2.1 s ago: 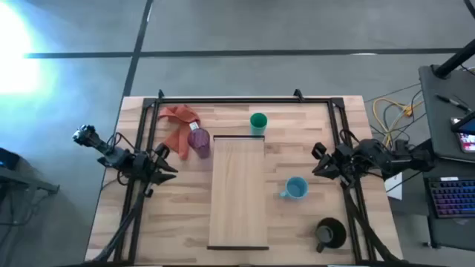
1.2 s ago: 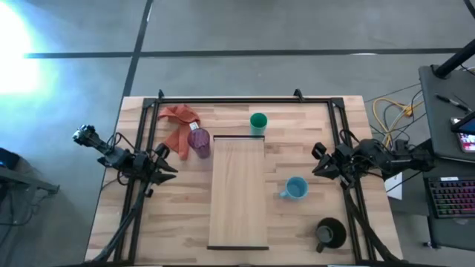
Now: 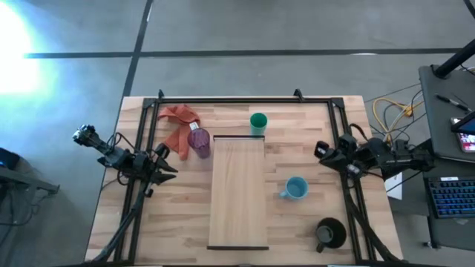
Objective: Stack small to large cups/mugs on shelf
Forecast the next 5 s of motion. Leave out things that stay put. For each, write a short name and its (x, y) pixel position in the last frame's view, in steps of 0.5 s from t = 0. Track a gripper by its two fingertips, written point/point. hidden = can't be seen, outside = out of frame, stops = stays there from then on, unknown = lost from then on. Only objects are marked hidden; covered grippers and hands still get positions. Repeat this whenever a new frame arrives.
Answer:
black mug: (330, 234) (330, 234) (330, 234) (330, 234) (330, 234) (330, 234) (330, 234) (330, 232) (326, 220) (319, 205) (291, 172)
robot's right gripper: (321, 162)/(320, 161) (326, 132)/(324, 132) (332, 132)/(330, 131) (325, 146)/(325, 145) (337, 187)/(340, 183) (338, 215)/(341, 211) (334, 221)/(342, 214) (332, 222)/(339, 215) (335, 217)/(335, 217) (326, 203)/(326, 203) (293, 158)/(293, 158)

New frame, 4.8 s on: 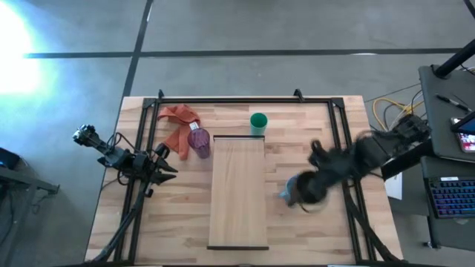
black mug: (309, 188) (268, 157) (243, 157) (236, 154) stops
robot's left gripper: (179, 174)/(178, 177) (179, 174)/(178, 177) (179, 174)/(178, 177) (179, 174)/(178, 177) (179, 174)/(178, 177) (178, 170)/(177, 173) (149, 129)/(147, 131) (182, 145)/(182, 148) (209, 168)/(209, 171) (227, 178)/(227, 178) (225, 168)/(225, 168)
robot's right gripper: (309, 178)/(309, 177) (269, 149)/(269, 149) (247, 152)/(247, 152) (245, 146)/(247, 145) (248, 144)/(253, 141) (256, 132)/(261, 127) (258, 127)/(264, 123) (259, 125)/(264, 122) (262, 116)/(266, 113) (265, 112)/(265, 112) (268, 119)/(268, 119)

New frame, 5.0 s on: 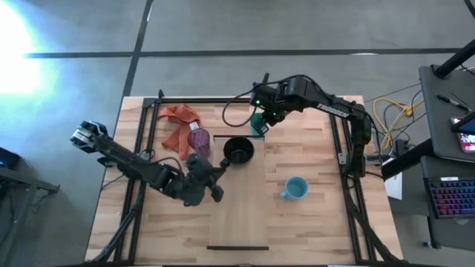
robot's left gripper: (225, 168)/(225, 168) (225, 159)/(225, 159) (226, 155)/(226, 155) (223, 149)/(223, 149) (225, 157)/(225, 157) (223, 157)/(223, 157) (223, 158)/(223, 158) (227, 162)/(227, 162) (231, 164)/(231, 164) (229, 153)/(229, 153) (225, 151)/(225, 151)
robot's right gripper: (268, 119)/(268, 119) (261, 135)/(261, 135) (256, 142)/(256, 142) (255, 146)/(255, 146) (258, 143)/(258, 143) (259, 143)/(259, 142) (258, 142)/(258, 142) (259, 137)/(259, 137) (258, 133)/(258, 133) (258, 139)/(258, 139) (258, 142)/(258, 142)

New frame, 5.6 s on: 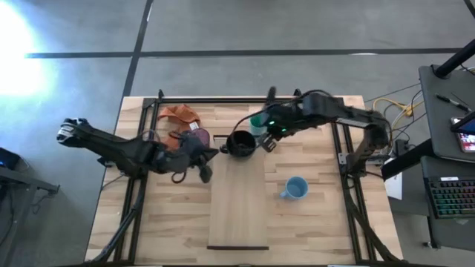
robot's left gripper: (218, 151)/(218, 151) (213, 157)/(213, 157) (205, 145)/(205, 145) (206, 134)/(206, 134) (210, 113)/(210, 113) (211, 104)/(211, 104) (211, 104)/(211, 104) (211, 104)/(211, 104) (211, 105)/(211, 105) (211, 105)/(211, 105) (211, 109)/(211, 109)
robot's right gripper: (269, 132)/(269, 132) (288, 126)/(288, 126) (277, 110)/(277, 110) (275, 104)/(279, 103) (274, 108)/(278, 107) (265, 114)/(269, 113) (261, 115)/(265, 113) (264, 119)/(268, 116) (263, 118)/(267, 116) (269, 118)/(272, 115) (297, 139)/(302, 136)

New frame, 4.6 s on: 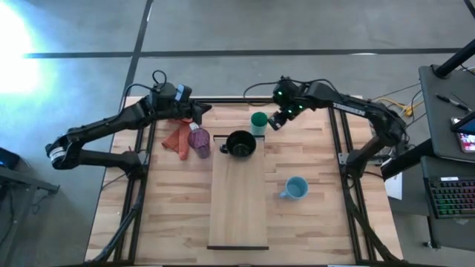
blue mug: (295, 188) (295, 188) (295, 188) (295, 188) (296, 188) (297, 186) (286, 183) (270, 180) (248, 176) (243, 174) (241, 173)
robot's left gripper: (210, 105)/(210, 105) (212, 111)/(212, 111) (212, 114)/(212, 114) (212, 114)/(212, 114) (212, 114)/(212, 114) (210, 118)/(210, 118) (197, 117)/(197, 117) (192, 125)/(192, 125) stops
robot's right gripper: (274, 121)/(277, 118) (300, 148)/(304, 144) (303, 175)/(308, 173) (304, 182)/(309, 179) (302, 183)/(308, 181) (306, 184)/(306, 184) (304, 177)/(304, 177) (281, 174)/(282, 174) (255, 167)/(255, 167) (254, 169)/(254, 169) (250, 168)/(252, 167)

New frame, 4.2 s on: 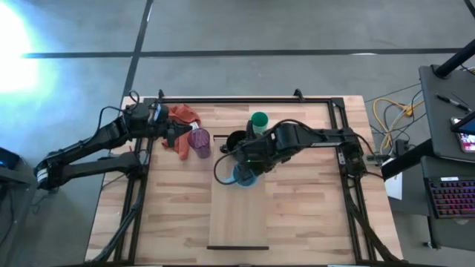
green cup: (259, 123) (259, 123) (259, 123) (259, 123) (259, 123) (259, 123) (259, 123) (260, 123) (265, 130) (270, 139) (275, 148)
robot's left gripper: (191, 126)/(191, 126) (192, 126)/(192, 126) (192, 127)/(192, 127) (192, 127)/(192, 127) (197, 134)/(197, 134) (206, 135)/(206, 135) (208, 126)/(208, 126) (206, 121)/(206, 121) (206, 121)/(206, 121) (206, 123)/(206, 123) (205, 127)/(205, 127)
robot's right gripper: (254, 169)/(254, 169) (252, 170)/(252, 170) (249, 166)/(252, 165) (254, 162)/(256, 161) (260, 132)/(262, 131) (272, 117)/(275, 114) (264, 115)/(269, 111) (263, 119)/(267, 116) (265, 117)/(265, 117) (281, 97)/(281, 97) (288, 138)/(288, 138)

